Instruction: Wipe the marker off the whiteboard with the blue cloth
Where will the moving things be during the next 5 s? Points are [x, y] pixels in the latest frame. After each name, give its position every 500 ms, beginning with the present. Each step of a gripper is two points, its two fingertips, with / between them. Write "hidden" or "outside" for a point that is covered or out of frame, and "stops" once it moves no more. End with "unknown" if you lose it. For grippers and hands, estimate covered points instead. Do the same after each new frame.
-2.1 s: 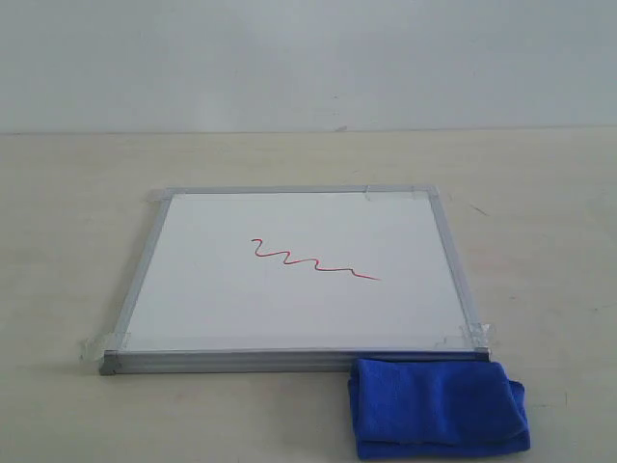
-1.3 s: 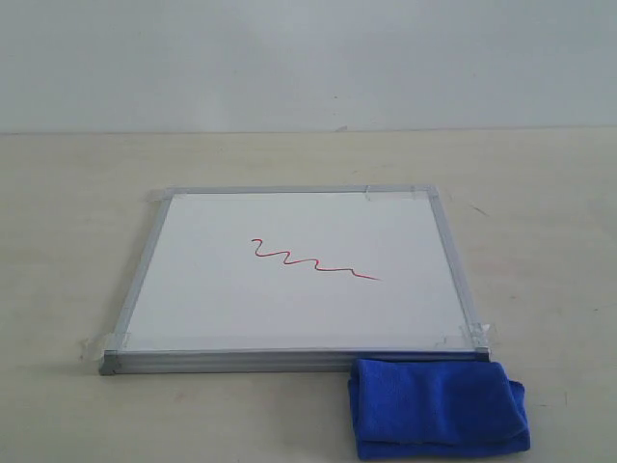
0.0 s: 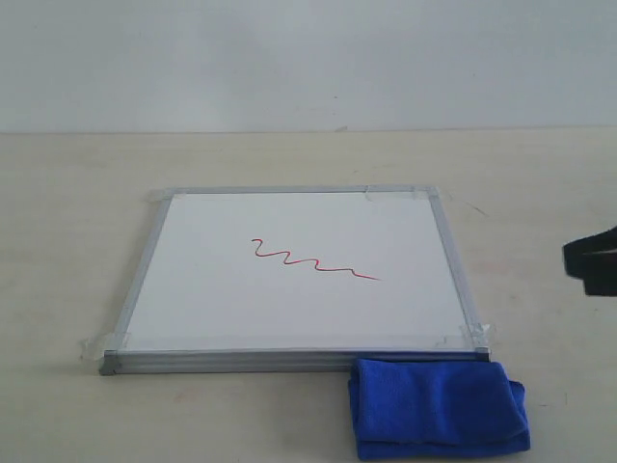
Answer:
blue cloth: [438, 408] [438, 408] [438, 408] [438, 408] [439, 409] [438, 411] [403, 355] [323, 258] [256, 242] [301, 223] [290, 223]
robot's right gripper: [578, 246]/[578, 246] [481, 292]/[481, 292] [426, 381]/[428, 380] [384, 394]/[439, 352] [398, 415]/[463, 387] [411, 426]/[439, 414] [414, 402]/[421, 397] [300, 216]/[307, 213] [244, 238]/[250, 235] [294, 218]/[299, 216] [233, 239]/[237, 236]

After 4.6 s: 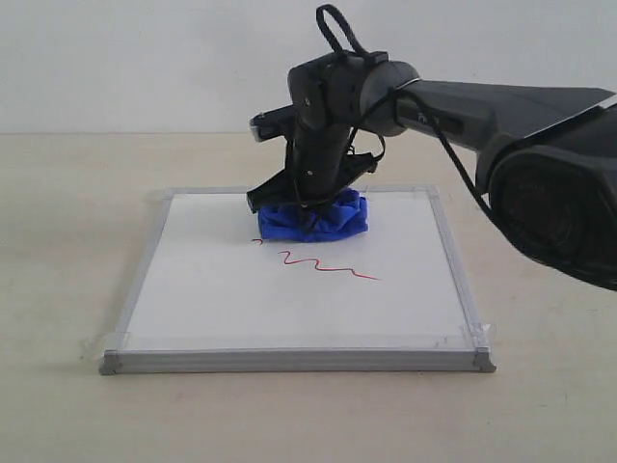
blue cloth: [312, 216] [284, 225] [256, 234] [259, 248] [262, 261] [293, 265] [336, 265] [317, 262] [342, 247] [351, 250] [450, 229]
robot's right gripper: [297, 217]/[302, 215] [246, 233]/[251, 231] [242, 239]/[247, 236] [316, 233]/[320, 231] [283, 257]/[287, 254] [284, 275]/[288, 272] [393, 274]/[398, 273] [263, 271]/[268, 269] [371, 250]/[376, 249] [307, 277]/[310, 274] [424, 194]/[428, 192]

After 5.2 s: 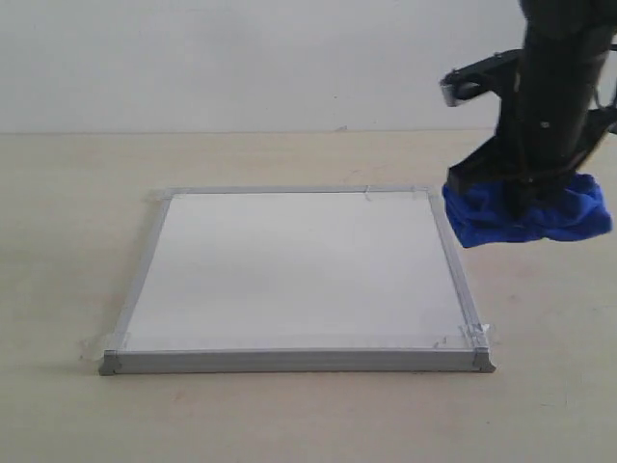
blue cloth: [526, 209] [514, 205] [512, 273] [504, 272] [501, 271] stops
robot's right gripper: [508, 205]/[513, 203] [532, 191]/[533, 186] [511, 253]/[508, 249] [497, 268]/[494, 264] [487, 265]/[484, 261] [495, 284]/[472, 209] [494, 185]/[514, 92] [517, 149]/[532, 140] [573, 151]/[604, 138] outside outside

